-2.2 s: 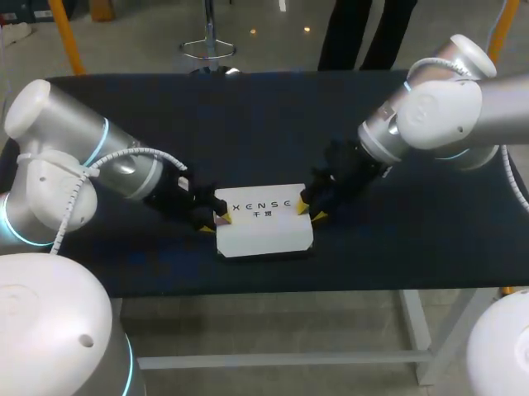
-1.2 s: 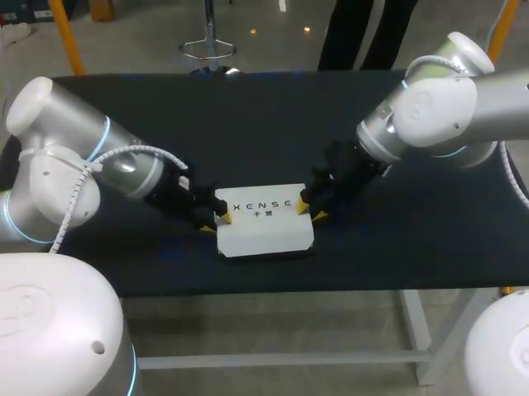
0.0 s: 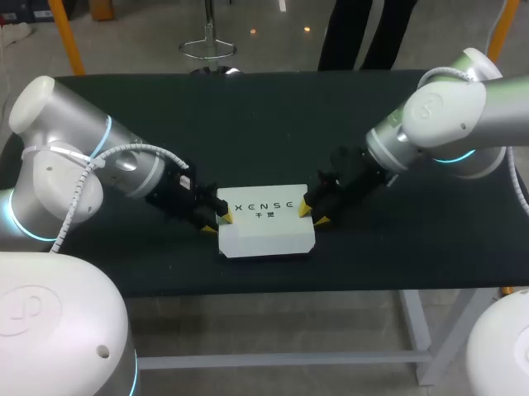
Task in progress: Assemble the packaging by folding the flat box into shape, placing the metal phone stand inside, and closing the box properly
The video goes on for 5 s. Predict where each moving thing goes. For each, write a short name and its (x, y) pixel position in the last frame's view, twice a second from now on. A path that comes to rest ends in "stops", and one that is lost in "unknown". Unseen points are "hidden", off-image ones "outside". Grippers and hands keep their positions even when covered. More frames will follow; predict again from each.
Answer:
white cardboard box: (265, 220) (266, 218) (266, 216) (266, 214) (266, 212) stops
robot's left gripper: (220, 221) (221, 219) (221, 218) (222, 215) (222, 209) (221, 206) (220, 204) stops
robot's right gripper: (311, 217) (311, 213) (312, 210) (311, 207) (311, 204) (310, 201) stops

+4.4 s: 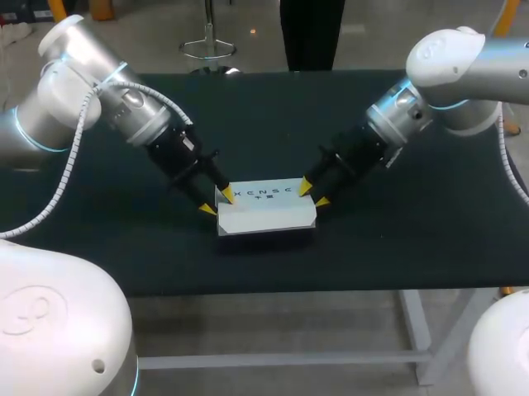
robot's left gripper: (221, 202) (221, 202) (220, 201) (221, 200) (220, 199) (221, 198) (221, 196) (220, 194) stops

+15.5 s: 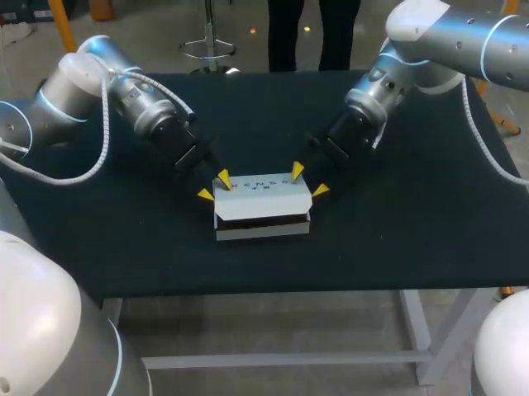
robot's left gripper: (218, 190) (218, 193) (218, 192) (219, 190) (219, 187) (218, 186) (217, 184) (217, 182) stops
robot's right gripper: (307, 186) (308, 187) (304, 185) (302, 184) (304, 184) (302, 181) (301, 177) (301, 177) (300, 174) stops

